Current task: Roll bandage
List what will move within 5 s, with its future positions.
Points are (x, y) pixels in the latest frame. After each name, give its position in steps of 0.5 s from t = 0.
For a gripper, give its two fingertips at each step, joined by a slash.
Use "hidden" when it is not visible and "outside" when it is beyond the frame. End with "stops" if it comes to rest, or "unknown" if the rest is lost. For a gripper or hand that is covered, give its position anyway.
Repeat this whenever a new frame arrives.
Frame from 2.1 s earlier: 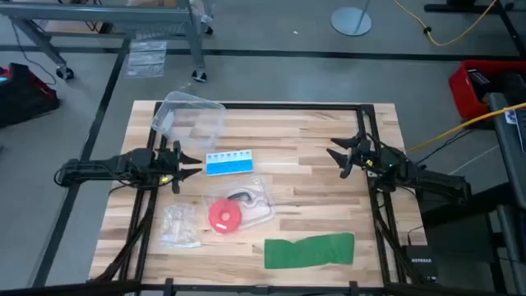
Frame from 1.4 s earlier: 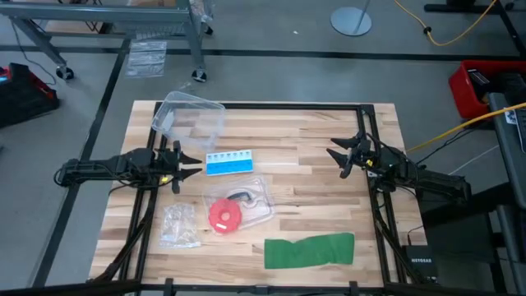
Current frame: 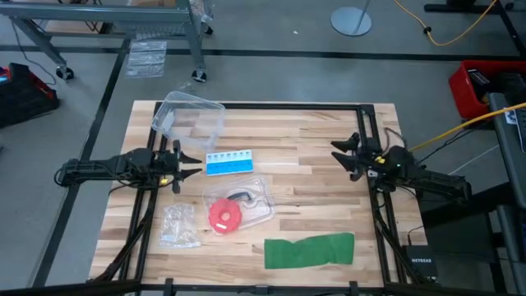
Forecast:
green bandage: (310, 252) (310, 252) (310, 252) (310, 252) (310, 252) (310, 252) (311, 251) (312, 251) (311, 248) (306, 232) (310, 204)
robot's right gripper: (332, 153)/(331, 144) (344, 148)/(344, 135) (331, 147)/(335, 135) (343, 189)/(347, 182) (353, 210)/(361, 203) (349, 237)/(359, 233) (341, 260)/(352, 257) (339, 253)/(350, 251) (339, 247)/(342, 246) (333, 219)/(336, 218) (331, 199)/(333, 197)

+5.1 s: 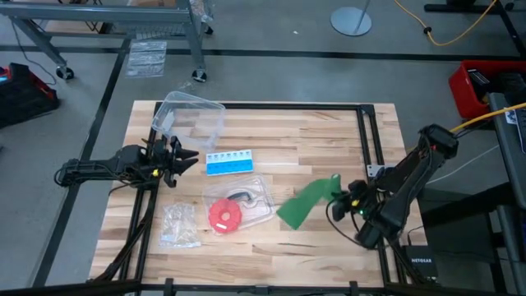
green bandage: (311, 199) (324, 162) (335, 137) (323, 144) (307, 160) (305, 175) (304, 189) (303, 198) stops
robot's left gripper: (200, 155)/(199, 161) (200, 154)/(199, 160) (199, 153)/(199, 159) (200, 154)/(200, 160) (201, 156)/(202, 162) (201, 156)/(202, 161) (202, 157)/(202, 163) (202, 158)/(203, 164) (202, 159)/(203, 164) (207, 169)/(206, 175) (210, 169)/(209, 175)
robot's right gripper: (333, 192)/(335, 190) (344, 159)/(347, 157) (352, 135)/(355, 133) (336, 136)/(339, 133) (325, 162)/(328, 158) (317, 190)/(319, 187) (312, 215)/(313, 212) (310, 229)/(312, 222) (310, 233)/(313, 222) (302, 236)/(305, 226) (290, 237)/(294, 227)

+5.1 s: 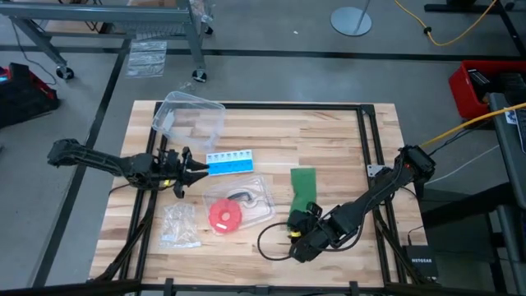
green bandage: (302, 200) (302, 200) (302, 200) (302, 200) (302, 200) (302, 200) (302, 200) (302, 195) (301, 190) (301, 187) (302, 184)
robot's left gripper: (210, 169)/(209, 175) (219, 182)/(218, 189) (252, 189)/(250, 196) (280, 173)/(279, 179) (296, 170)/(295, 175) (295, 173)/(295, 173) (297, 177)/(297, 177) (293, 168)/(293, 168) stops
robot's right gripper: (289, 236)/(293, 226) (291, 239)/(297, 231) (291, 243)/(299, 235) (296, 245)/(304, 238) (301, 245)/(309, 237) (304, 245)/(311, 237) (303, 246)/(310, 238) (302, 238)/(309, 230) (300, 227)/(307, 220) (302, 218)/(310, 212) (301, 211)/(310, 205)

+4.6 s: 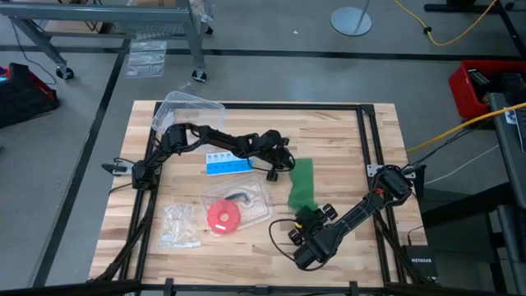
green bandage: (302, 186) (302, 183) (302, 184) (302, 184) (302, 184) (301, 182) (300, 180) (300, 178) (299, 176) stops
robot's right gripper: (302, 217)/(311, 211) (302, 209)/(310, 203) (311, 217)/(320, 211) (315, 221)/(324, 216) (315, 213)/(324, 208) (313, 203)/(323, 199) (313, 200)/(322, 196) (312, 195)/(321, 191) (309, 185)/(318, 182) (310, 176)/(319, 174) (310, 169)/(320, 167)

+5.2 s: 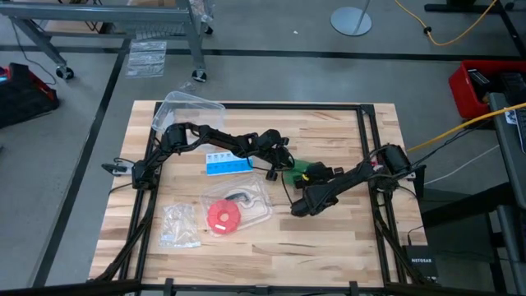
green bandage: (298, 173) (298, 173) (298, 173) (299, 171) (300, 166) (300, 160) stops
robot's left gripper: (291, 168)/(291, 168) (291, 166)/(291, 166) (291, 166)/(291, 166) (291, 168)/(291, 168) (293, 162)/(293, 162) (292, 150)/(292, 150) stops
robot's right gripper: (312, 165)/(321, 163) (299, 179)/(309, 176) (298, 185)/(307, 181) (301, 175)/(311, 172) (302, 173)/(311, 170) (302, 174)/(311, 171) (302, 170)/(311, 168) (304, 163)/(313, 160) (307, 152)/(316, 149) (308, 148)/(317, 145) (310, 174)/(319, 170)

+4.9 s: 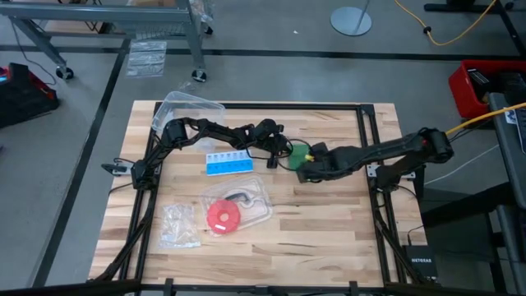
green bandage: (299, 158) (299, 158) (299, 158) (298, 157) (296, 156) (294, 154) (292, 154) (290, 153) (289, 154) (285, 154) (283, 155)
robot's left gripper: (290, 154)/(290, 154) (290, 154)/(290, 154) (290, 154)/(290, 154) (290, 154)/(290, 154) (290, 154)/(290, 154) (291, 152)/(291, 152) (291, 147)/(291, 147) (287, 147)/(287, 147) (277, 158)/(277, 158) (275, 164)/(275, 164) (245, 154)/(245, 154)
robot's right gripper: (310, 168)/(319, 165) (306, 180)/(313, 177) (311, 177)/(311, 177) (311, 169)/(311, 169) (309, 161)/(309, 161) (304, 152)/(305, 152) (304, 151)/(304, 151) (303, 144)/(303, 144) (302, 140)/(302, 140) (292, 145)/(300, 142) (289, 141)/(298, 136)

